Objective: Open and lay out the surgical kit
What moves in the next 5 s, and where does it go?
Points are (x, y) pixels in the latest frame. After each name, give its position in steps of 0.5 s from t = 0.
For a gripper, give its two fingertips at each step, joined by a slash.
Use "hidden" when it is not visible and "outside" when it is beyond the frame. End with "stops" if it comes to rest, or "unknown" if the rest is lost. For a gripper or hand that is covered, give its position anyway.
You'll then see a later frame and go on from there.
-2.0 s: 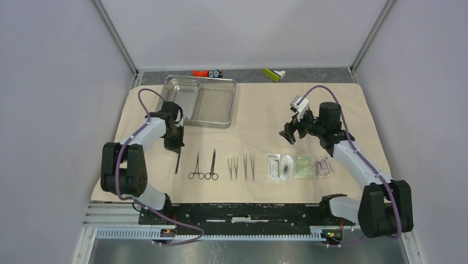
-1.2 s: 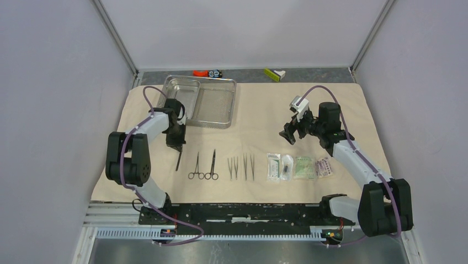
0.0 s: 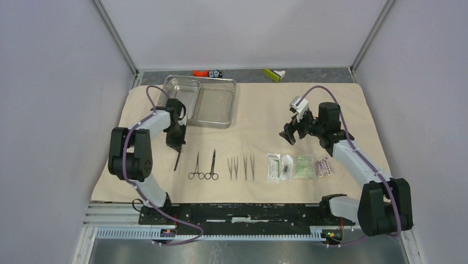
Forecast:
robot's left gripper: (180, 151)/(180, 151) (180, 152)/(180, 152) (180, 152)/(180, 152) (180, 152)/(180, 152) (177, 146)/(182, 147) (166, 111)/(183, 113) (176, 88)/(188, 89) (173, 88)/(182, 89) (175, 87)/(184, 89) (172, 86)/(188, 88) (173, 91)/(188, 93)

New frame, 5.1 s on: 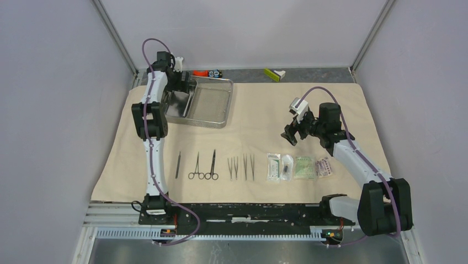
large wire mesh basket: (193, 101) (193, 101) (193, 101) (193, 101) (194, 103) (198, 106) (201, 110) stops
small steel tray: (178, 98) (178, 98) (178, 98) (178, 98) (179, 100) (182, 104) (185, 108) stops
robot's left gripper: (173, 91)/(188, 93) (176, 92)/(190, 93) (174, 90)/(188, 92) (158, 81)/(174, 85) (153, 90)/(168, 93) (162, 104)/(166, 105) (167, 110)/(171, 111) (167, 114)/(174, 114) (168, 100)/(180, 102) (174, 92)/(184, 94) (180, 95)/(189, 97)

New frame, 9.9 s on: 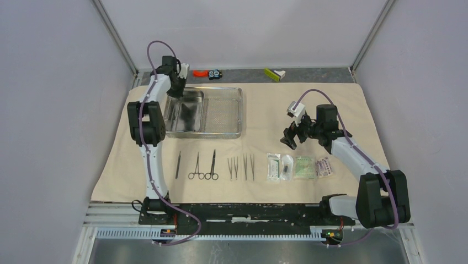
robot's left gripper: (181, 99)/(181, 99) (180, 95)/(180, 95) (179, 102)/(186, 104) (177, 100)/(188, 103) (179, 101)/(190, 103) (182, 102)/(192, 104) (180, 102)/(190, 104) (177, 97)/(192, 102) (180, 98)/(195, 102) (181, 99)/(195, 104) (184, 101)/(197, 106)

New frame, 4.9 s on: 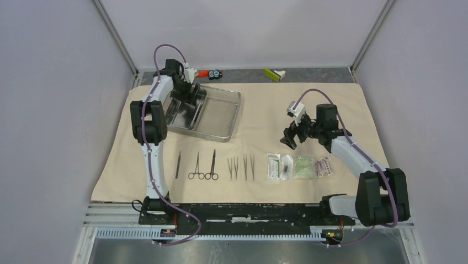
robot's left gripper: (184, 101)/(196, 106) (183, 98)/(197, 105) (181, 92)/(194, 101) (181, 92)/(194, 100) (181, 96)/(194, 103) (180, 100)/(180, 100) (177, 94)/(177, 94) (177, 96)/(177, 96) (179, 97)/(179, 97) (184, 98)/(184, 98) (180, 97)/(180, 97)

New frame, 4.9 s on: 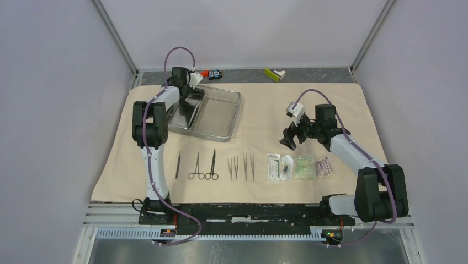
robot's left gripper: (180, 97)/(180, 97) (180, 96)/(180, 96) (178, 93)/(178, 93) (178, 95)/(178, 95) (182, 97)/(182, 97) (180, 100)/(180, 100) (176, 103)/(176, 103) (174, 104)/(174, 104) (173, 103)/(173, 103) stops

